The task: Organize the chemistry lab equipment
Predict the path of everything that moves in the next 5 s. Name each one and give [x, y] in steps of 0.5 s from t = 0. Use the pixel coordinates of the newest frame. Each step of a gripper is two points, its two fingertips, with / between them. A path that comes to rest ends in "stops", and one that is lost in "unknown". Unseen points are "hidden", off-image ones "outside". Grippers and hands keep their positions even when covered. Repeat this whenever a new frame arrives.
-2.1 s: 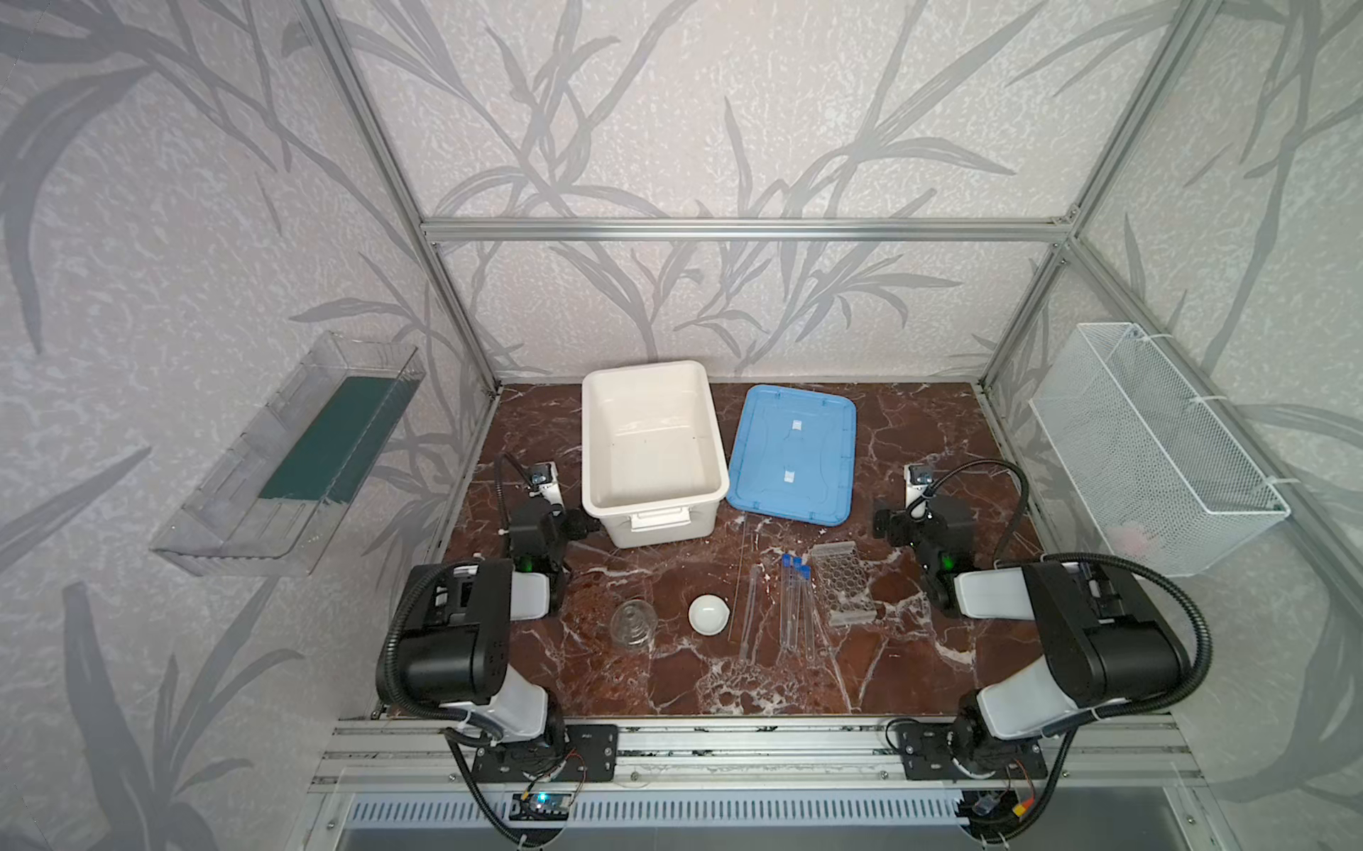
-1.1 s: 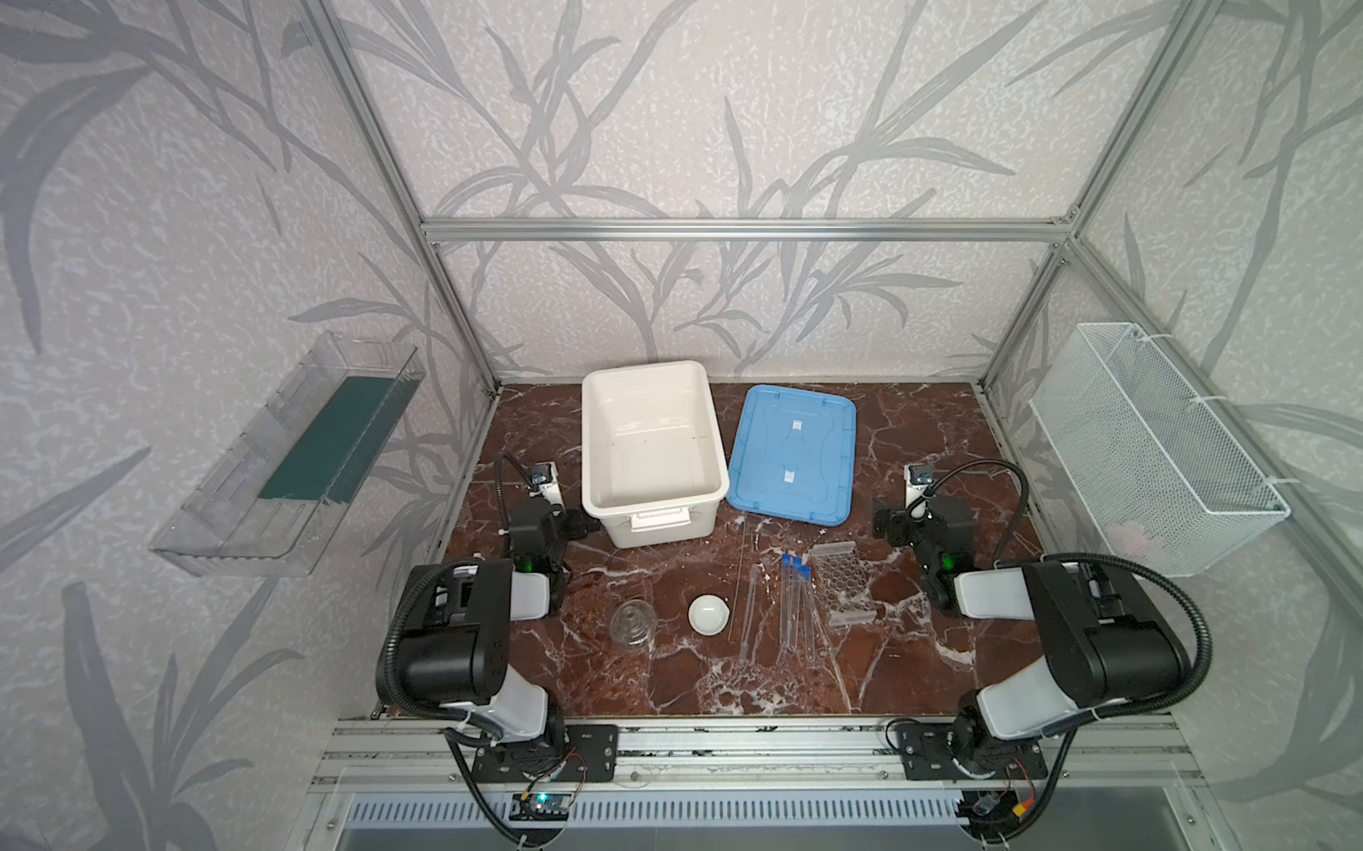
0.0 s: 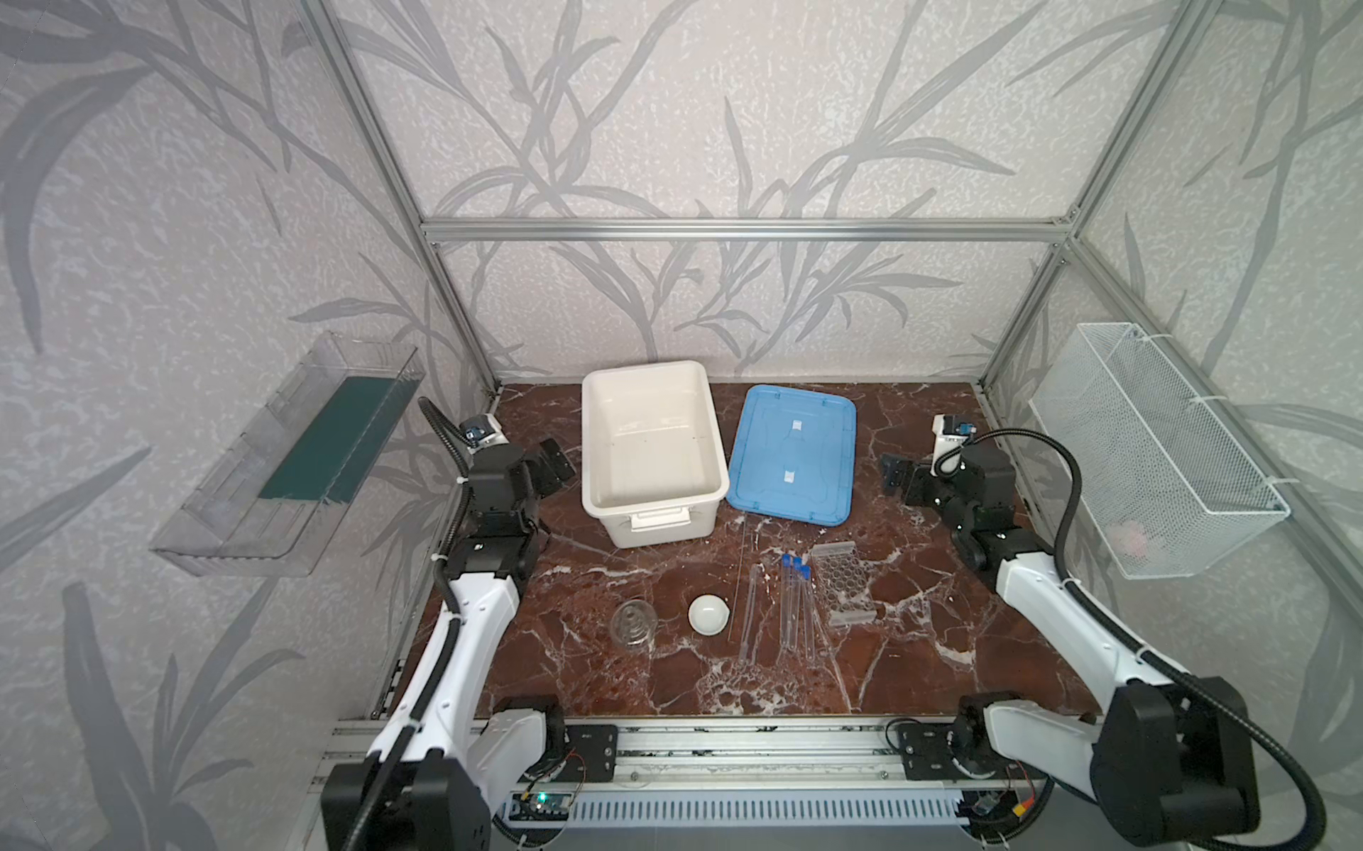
blue-capped test tube: [784, 604] [784, 604] [784, 604] [784, 604] [784, 604] [784, 604] [784, 604] [784, 604] [788, 566] [794, 557] [797, 557]
robot's left gripper: [499, 466]/[552, 439] [630, 459]/[687, 459] [770, 542]/[804, 555] [791, 585]/[809, 592] [779, 591]/[794, 596] [774, 599]/[787, 603] [768, 614]/[782, 618] [768, 611]/[776, 614] [780, 580]/[786, 582] [791, 572]/[797, 575] [792, 572]/[798, 575]
robot's right gripper: [880, 457]/[931, 461] [843, 509]/[888, 504] [849, 532]/[886, 531] [854, 534]/[890, 535] [854, 540]/[890, 540] [855, 541]/[890, 541] [855, 541]/[892, 541] [851, 540]/[888, 542] [831, 531]/[862, 536] [787, 520]/[807, 521] [793, 518]/[800, 519]

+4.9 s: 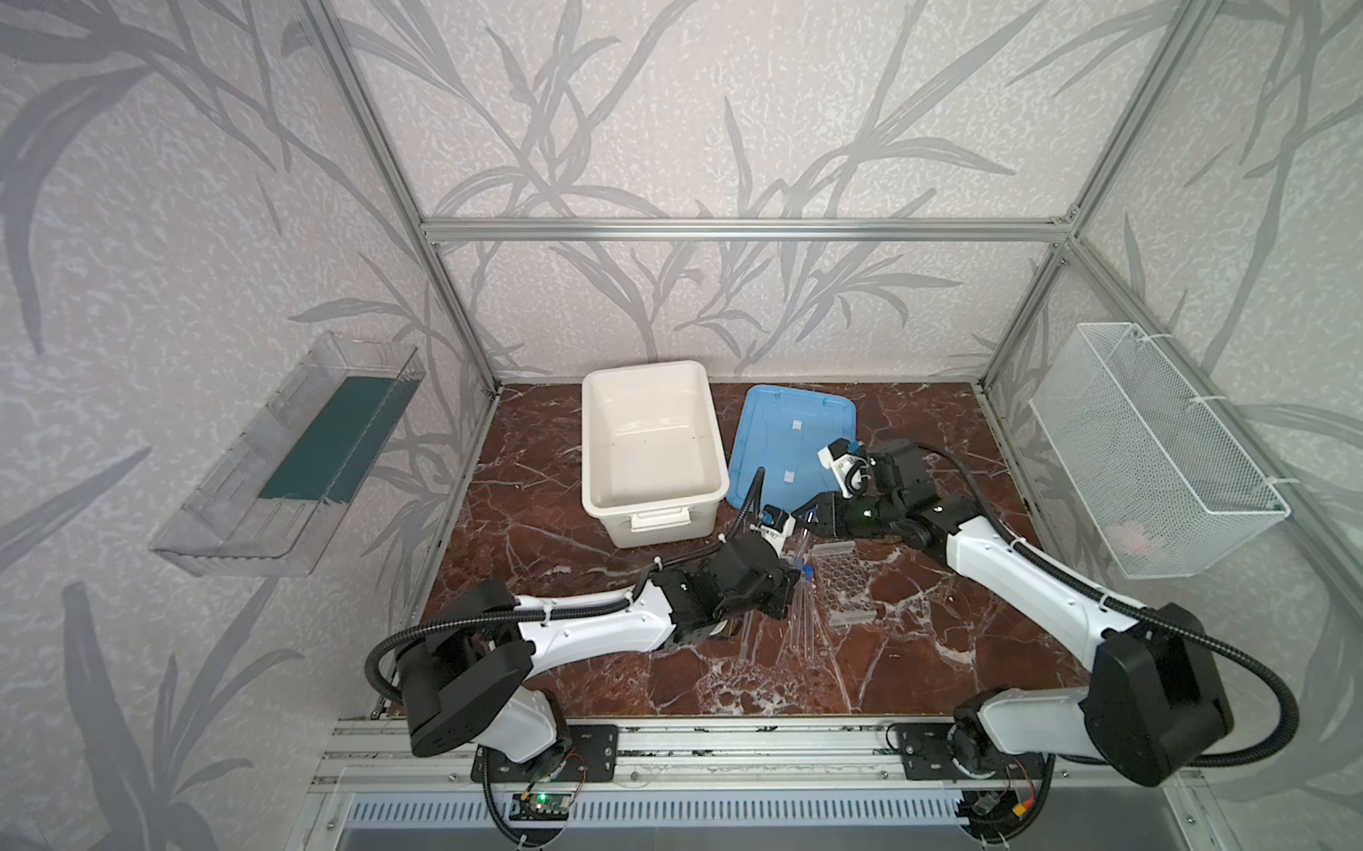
blue-capped test tube: [797, 557] [807, 551] [843, 531] [862, 528] [857, 533] [850, 539] stops
robot's left gripper: [792, 572]/[798, 575] [781, 565]/[809, 578] [799, 545]/[849, 557] [796, 564]/[847, 574] [796, 565]/[847, 575] [795, 565]/[845, 574] [789, 569]/[839, 578] [773, 577]/[815, 586] [777, 600]/[801, 608] [774, 608]/[792, 615] [771, 615]/[782, 619]
robot's right gripper: [792, 518]/[802, 519] [799, 520]/[805, 520] [852, 498]/[861, 496] [864, 493]/[874, 491] [860, 504]/[869, 502] [852, 505]/[861, 501] [848, 514]/[866, 507] [856, 512]/[912, 504] [874, 540]/[932, 537] [873, 550]/[929, 546] [867, 554]/[923, 551]

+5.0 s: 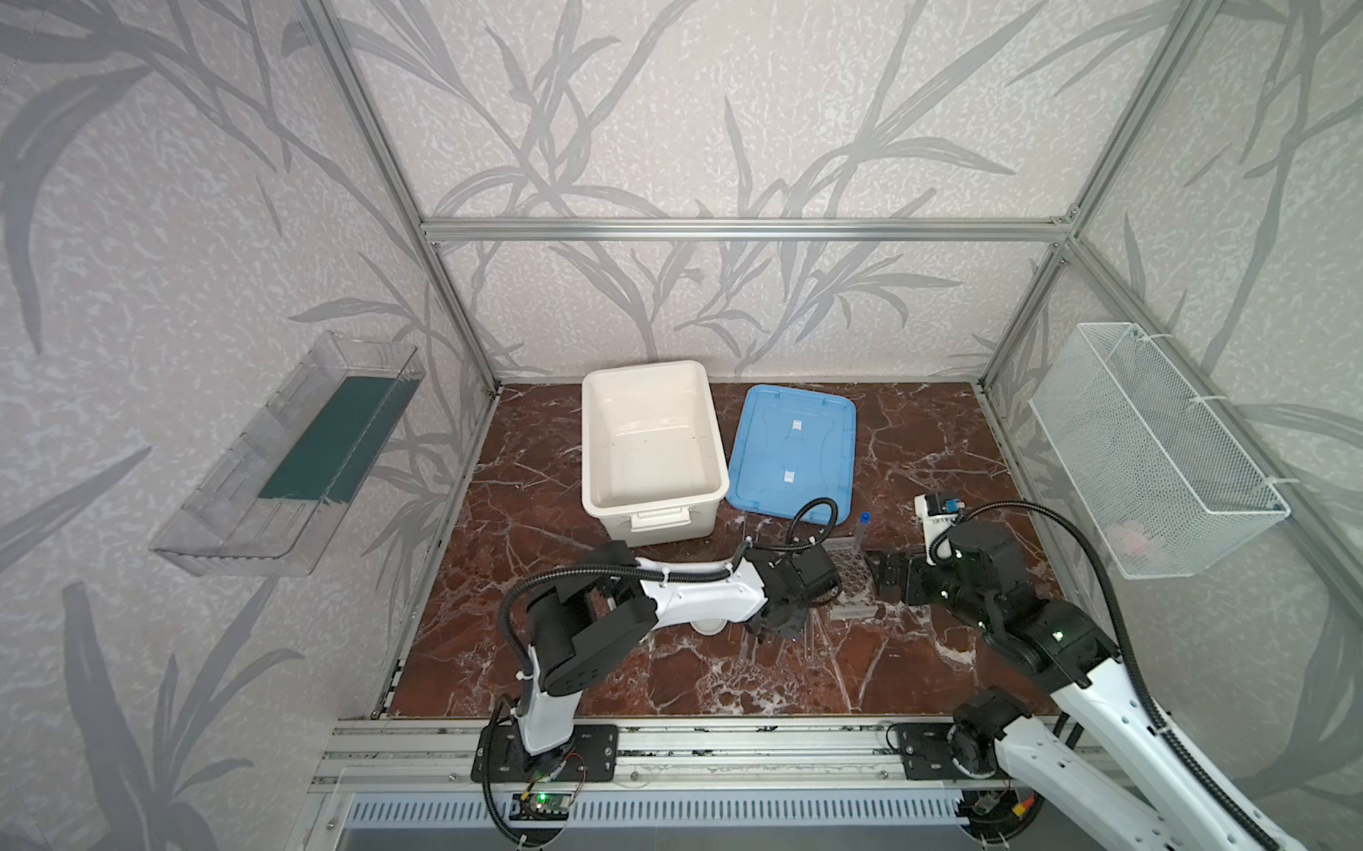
blue-capped test tube: [799, 608] [794, 588] [792, 572] [793, 565] [795, 563] [811, 556] [873, 547] [871, 553] stops
robot's left gripper: [771, 615]/[782, 619] [772, 604]/[779, 606] [781, 589]/[786, 592] [783, 580]/[788, 584] [783, 578]/[789, 583] [770, 563]/[817, 590] [797, 572]/[847, 593] [797, 581]/[847, 599] [792, 583]/[842, 600] [784, 586]/[836, 603] [778, 592]/[829, 611]
robot's right gripper: [867, 555]/[922, 551] [850, 556]/[900, 550] [824, 528]/[858, 519] [790, 522]/[808, 522] [793, 520]/[799, 520] [819, 517]/[826, 515] [876, 516]/[885, 513] [878, 524]/[888, 521] [875, 533]/[885, 531] stops

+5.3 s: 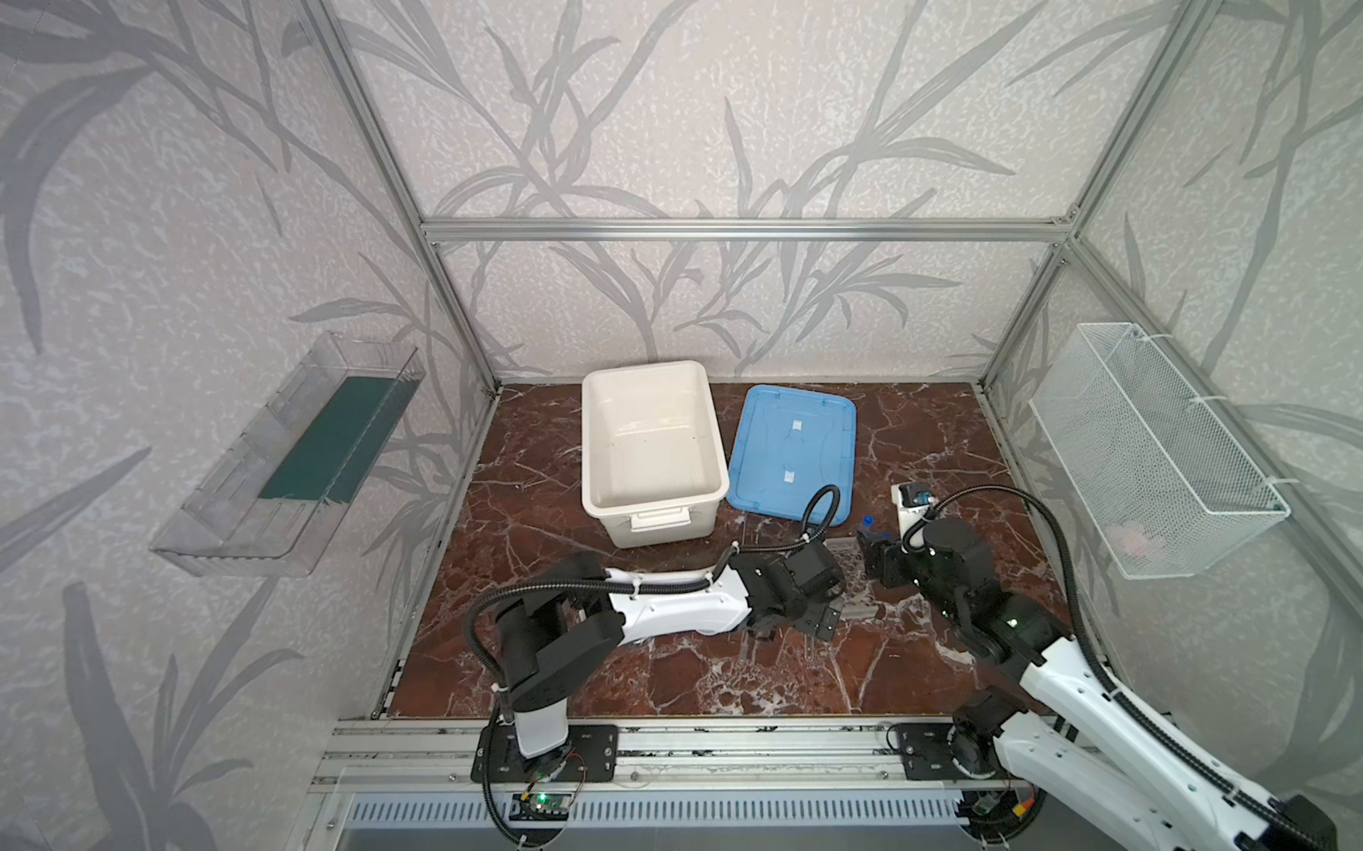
blue-capped test tube: [807, 615] [807, 615] [807, 614] [801, 604] [793, 572] [797, 555] [798, 557] [831, 554] [874, 560] stops
robot's left gripper: [781, 592]/[833, 615] [780, 604]/[820, 628] [782, 616]/[796, 624] [768, 606]/[776, 610] [790, 583]/[797, 588] [792, 570]/[799, 576] [789, 570]/[796, 575] [772, 556]/[818, 589] [788, 566]/[836, 585] stops
robot's right gripper: [859, 532]/[905, 524] [884, 524]/[940, 518] [887, 528]/[943, 524] [879, 535]/[931, 528] [846, 512]/[889, 505] [800, 515]/[821, 514] [801, 520]/[808, 520] [831, 518]/[838, 516] [887, 520]/[897, 518] [891, 532]/[901, 531] [882, 540]/[892, 538]

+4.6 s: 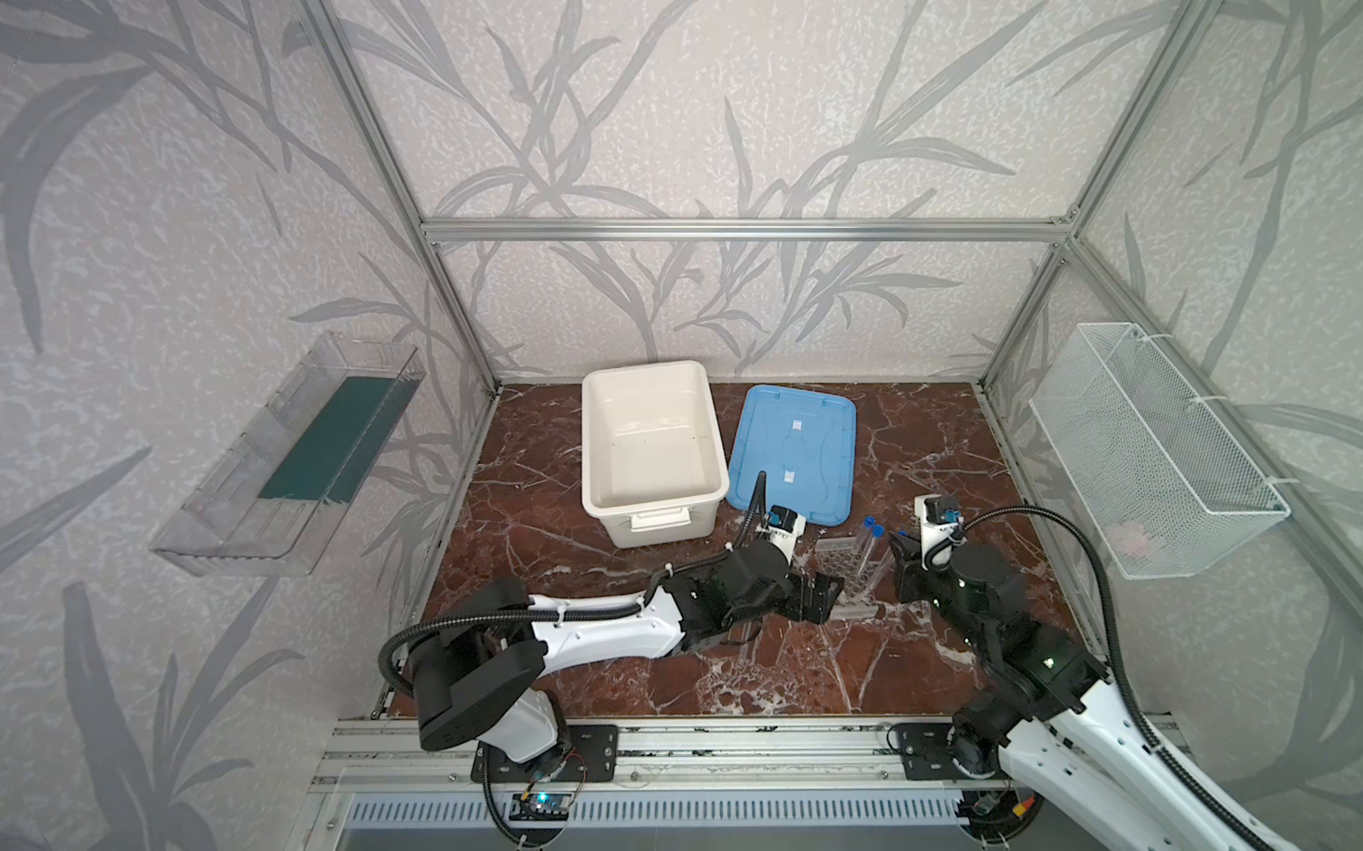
white plastic bin: [652, 453] [652, 453] [652, 453] [652, 453] [652, 453] [652, 453] [650, 438] [630, 453] [622, 455] [635, 442] [646, 432]
robot's left gripper: [793, 566]/[842, 583] [795, 566]/[843, 583] [789, 566]/[838, 583] [704, 450]/[762, 453] [585, 427]/[642, 415] [569, 445]/[602, 437] [581, 449]/[589, 447] [564, 477]/[573, 470] [577, 510]/[607, 479] [635, 499]/[666, 471] [681, 472]/[713, 443]
robot's right gripper: [889, 537]/[900, 535] [880, 544]/[890, 542] [866, 552]/[896, 545] [857, 508]/[914, 496] [777, 464]/[825, 439] [752, 485]/[796, 456] [753, 495]/[797, 465] [757, 500]/[801, 470] stops

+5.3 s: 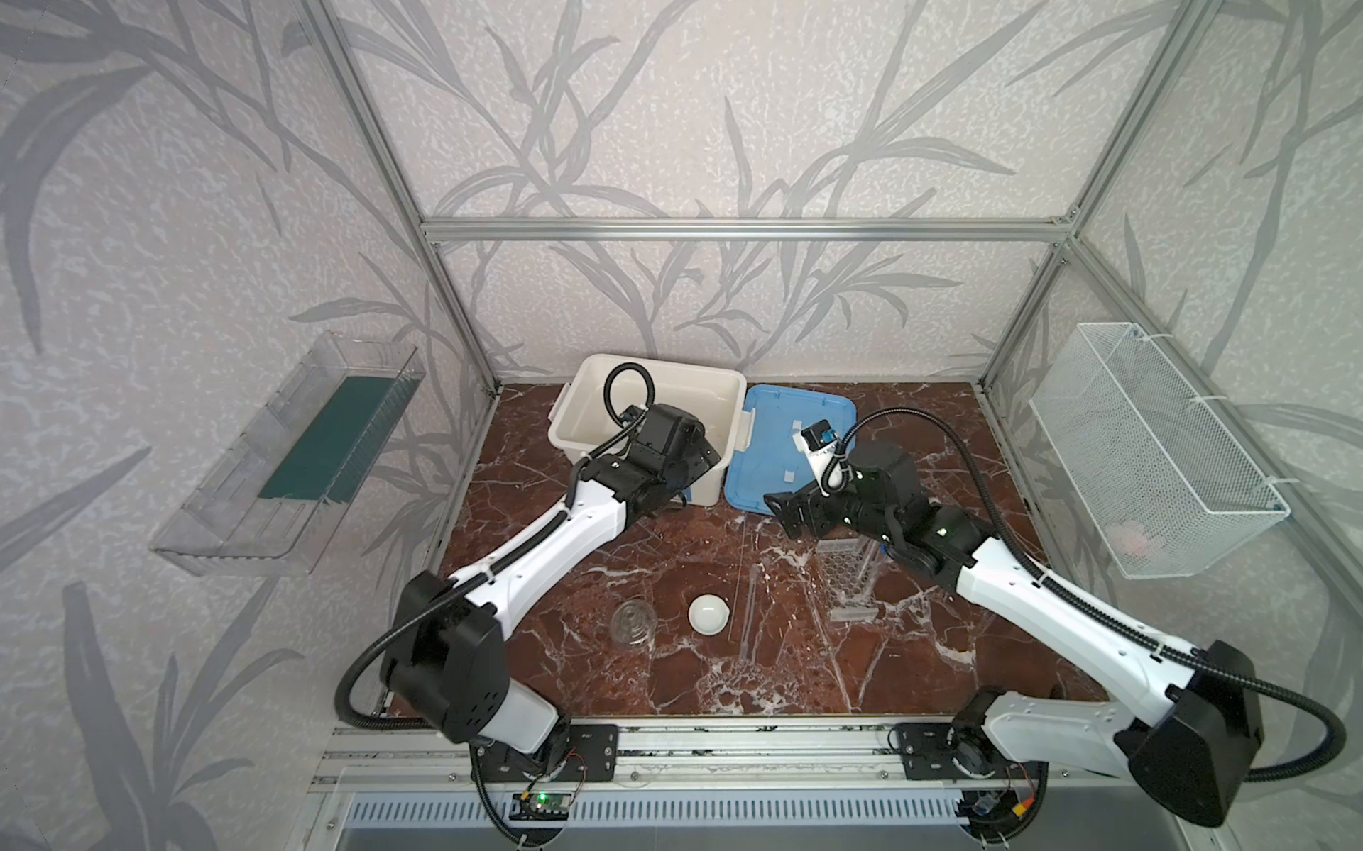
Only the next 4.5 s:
robot's left gripper: [669, 477]/[705, 447] [602, 474]/[629, 441] [594, 465]/[609, 441] [595, 472]/[601, 459] [606, 503]/[617, 477] [605, 487]/[642, 443] [603, 504]/[659, 485] [600, 598]/[657, 584] [600, 635]/[656, 619] [607, 633]/[661, 619]
robot's right gripper: [765, 499]/[812, 470] [768, 501]/[814, 472] [769, 501]/[815, 471] [769, 503]/[816, 473] [770, 503]/[816, 473] [770, 504]/[815, 474] [753, 546]/[786, 503] [728, 584]/[755, 535] [718, 594]/[746, 544] [718, 593]/[747, 544]

